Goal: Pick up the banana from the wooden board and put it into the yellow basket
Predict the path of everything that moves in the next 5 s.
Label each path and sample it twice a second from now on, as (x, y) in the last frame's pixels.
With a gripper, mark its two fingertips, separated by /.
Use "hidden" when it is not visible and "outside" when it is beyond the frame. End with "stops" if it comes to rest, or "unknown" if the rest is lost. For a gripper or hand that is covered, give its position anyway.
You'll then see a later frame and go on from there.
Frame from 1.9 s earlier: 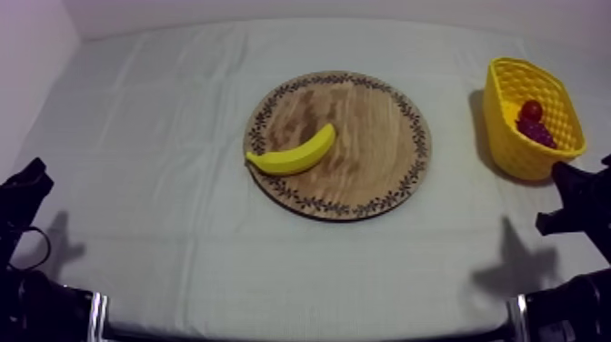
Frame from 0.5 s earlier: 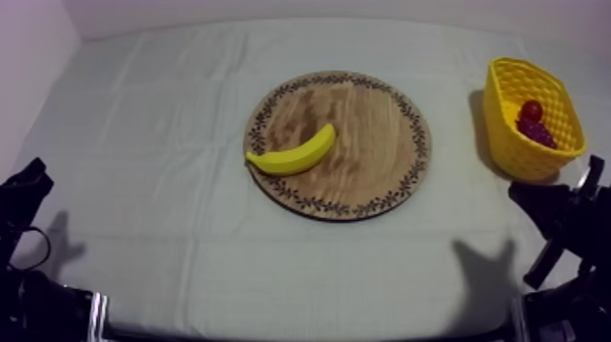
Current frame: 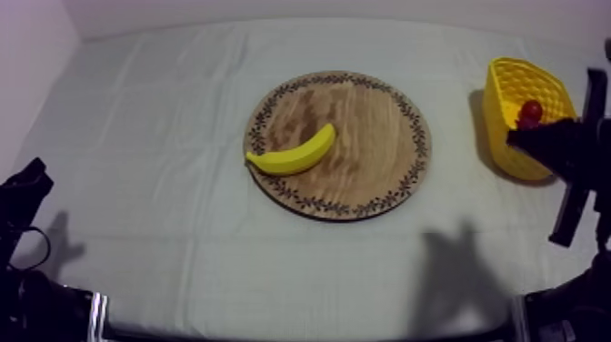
yellow banana: (294, 156) (294, 156) (294, 156) (294, 156) (294, 156) (294, 156) (294, 156) (294, 156) (297, 140) (302, 113) (356, 88)
robot's right gripper: (511, 135)/(511, 134) (433, 69)/(433, 68) (336, 43)/(335, 37) (309, 19)/(308, 14) (325, 63)/outside (326, 115)/(297, 39) (329, 162)/(306, 99) (318, 180)/(300, 127) (308, 165)/(300, 143) (307, 142)/(303, 121) (355, 83)/(356, 60)

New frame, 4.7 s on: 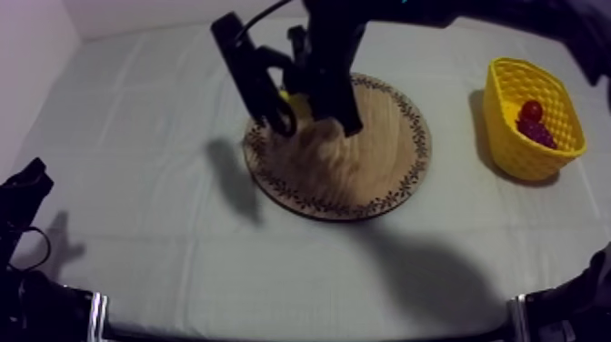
yellow banana: (305, 102) (390, 79) (476, 56) (538, 65) (556, 92) (541, 111) (522, 122) stops
robot's right gripper: (317, 111)/(315, 89) (385, 71)/(388, 48) (476, 56)/(485, 39) (534, 61)/(548, 54) (547, 97)/(561, 94) (535, 102)/(554, 98) (523, 108)/(563, 99) (532, 92)/(569, 84) (556, 81)/(583, 73) (574, 108)/(584, 103) (560, 147)/(561, 147)

